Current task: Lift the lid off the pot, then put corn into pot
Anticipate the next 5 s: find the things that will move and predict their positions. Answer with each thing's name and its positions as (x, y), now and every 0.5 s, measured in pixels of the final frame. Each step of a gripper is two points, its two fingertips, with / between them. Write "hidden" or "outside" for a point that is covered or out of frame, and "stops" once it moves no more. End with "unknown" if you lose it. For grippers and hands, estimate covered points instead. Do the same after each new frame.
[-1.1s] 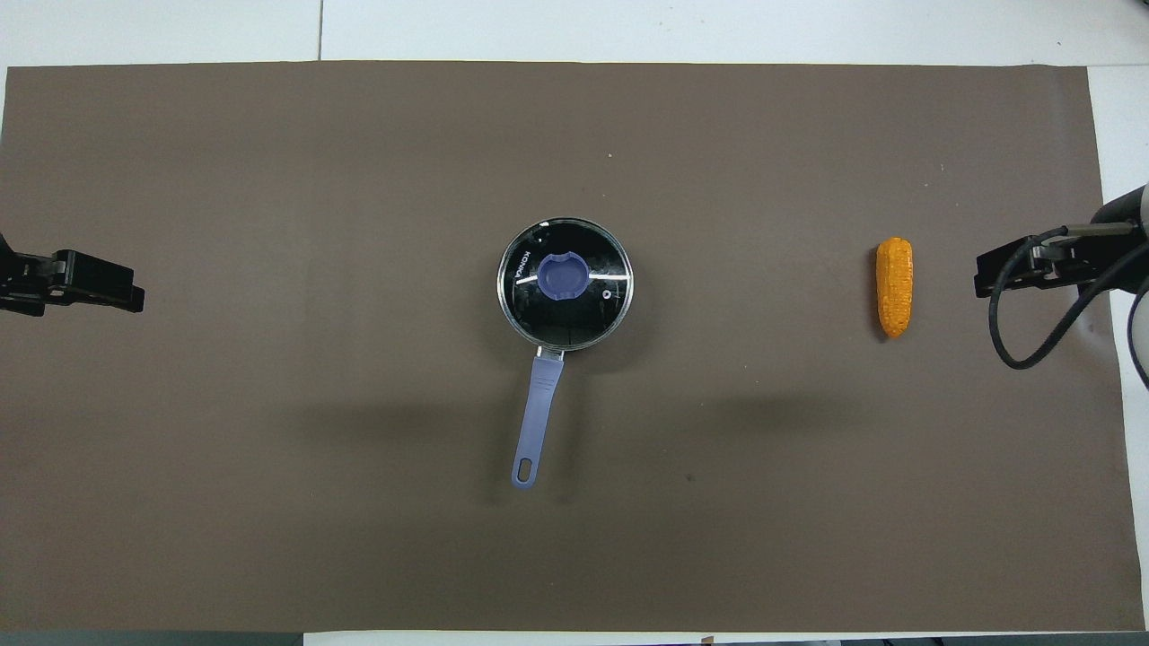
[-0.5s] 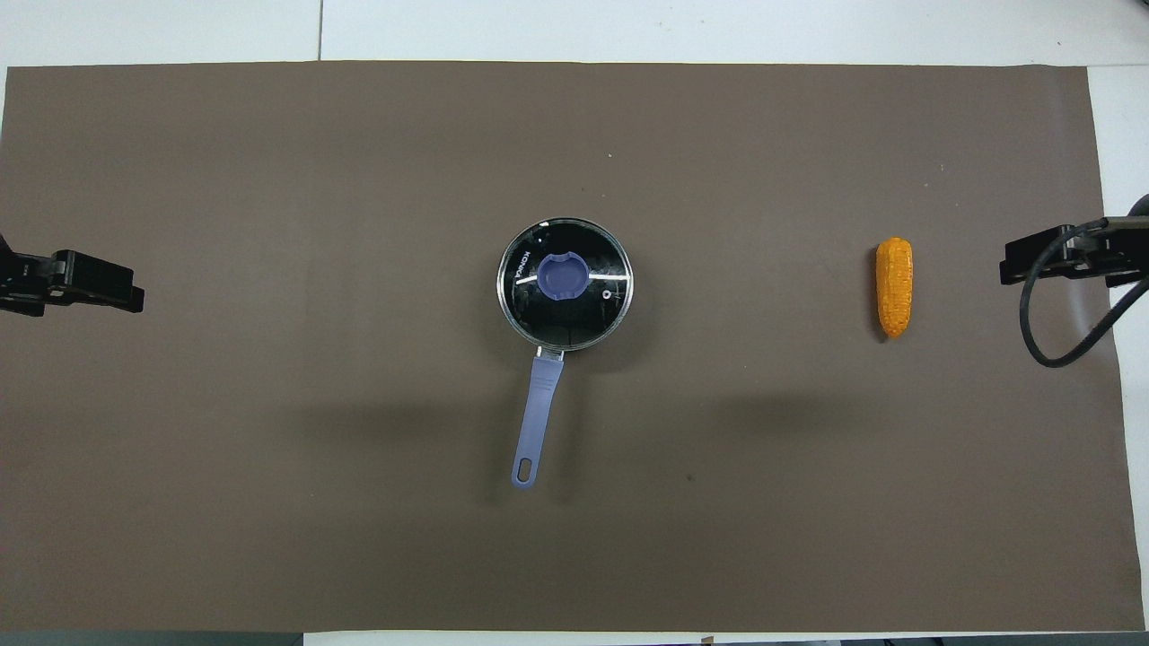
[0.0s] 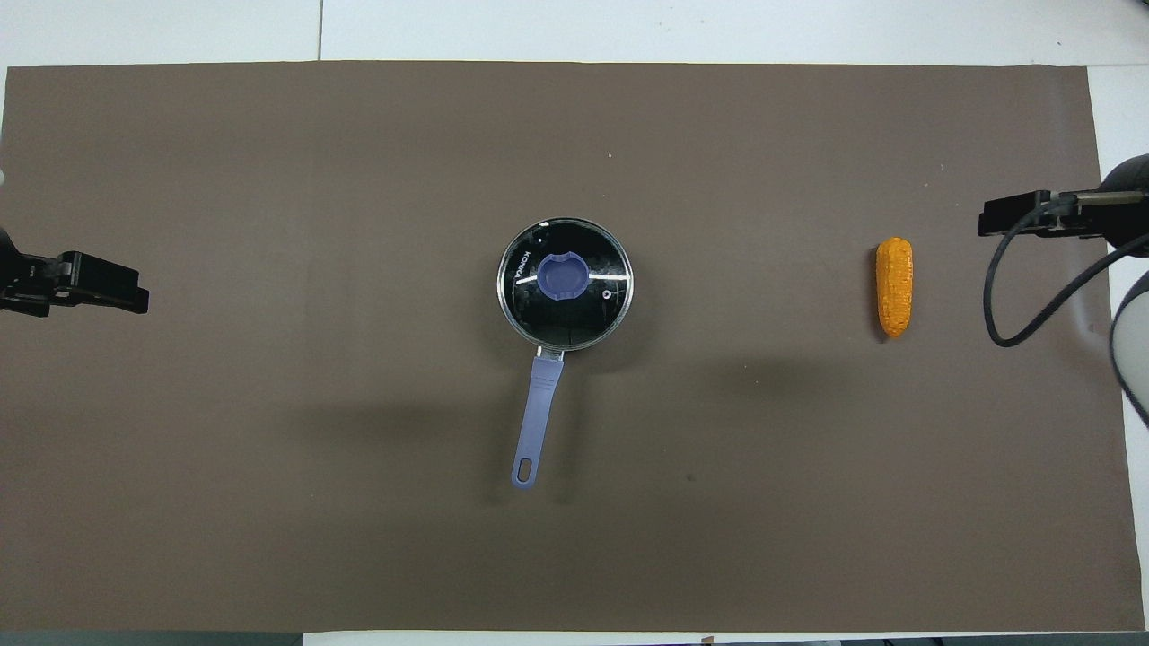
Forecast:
orange corn cob: (894, 287) (894, 287) (894, 287) (894, 286) (890, 277) (887, 261) (876, 255) (865, 248) stops
robot's left gripper: (133, 300)/(39, 304) (236, 280)/(142, 283) (455, 267)/(370, 275) (563, 246)/(488, 257) (601, 259)/(530, 267) (611, 268)/(539, 274) (604, 267)/(534, 275) stops
robot's right gripper: (1081, 226)/(986, 224) (963, 251)/(887, 251) (929, 273)/(863, 267) (910, 299)/(852, 294) (899, 280)/(872, 279) (898, 265)/(865, 269) (885, 258)/(852, 261) (866, 255)/(833, 258) stops

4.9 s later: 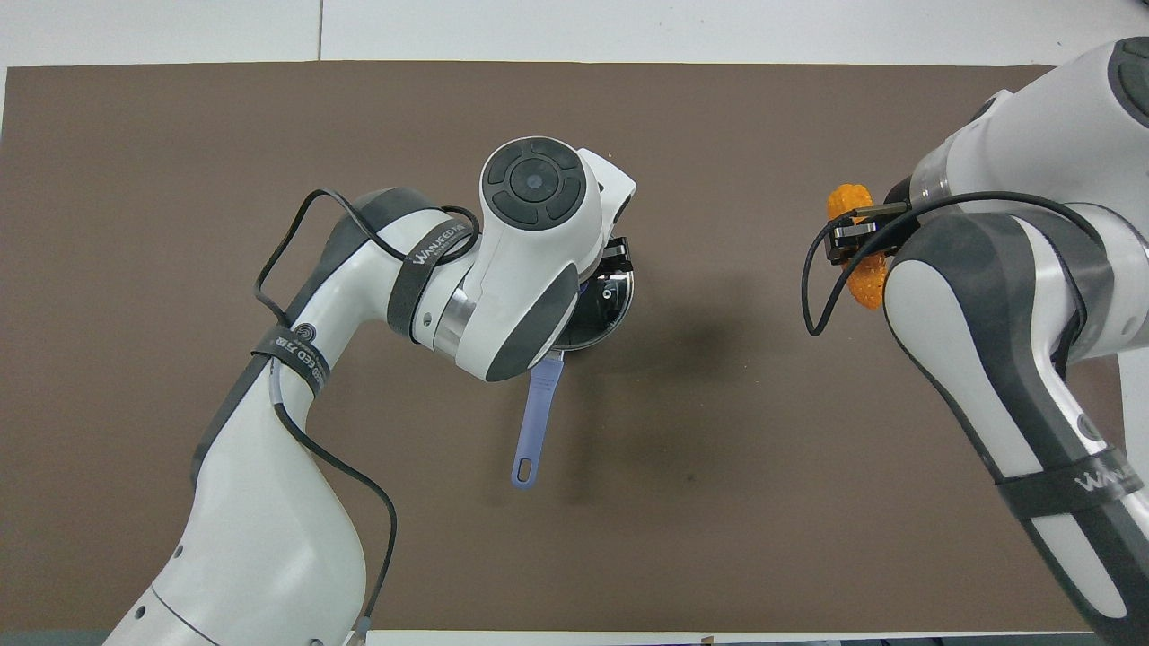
glass lid with blue knob: (566, 284) (566, 284) (565, 281) (484, 264) (287, 234) (168, 253) (179, 282) (196, 294) stops
orange corn cob: (860, 248) (860, 248) (857, 248) (793, 255) (647, 267) (567, 274) (561, 281) stops
robot's left gripper: (600, 266)/(532, 279) (592, 267)/(533, 277) (585, 268)/(537, 275) (573, 252)/(520, 263) (327, 209)/(268, 218) (145, 242)/(96, 242) (187, 278)/(143, 277) (197, 280)/(136, 278) (138, 235)/(62, 232) (87, 260)/outside (106, 305)/(13, 306)
robot's right gripper: (867, 254)/(834, 256) (867, 254)/(834, 256) (867, 254)/(834, 256) (846, 254)/(813, 256) (677, 269)/(645, 268) (570, 281)/(540, 281) (577, 285)/(549, 283) (600, 272)/(539, 269) (721, 247)/(646, 238) (953, 266)/(859, 268) (1051, 277)/(952, 285)

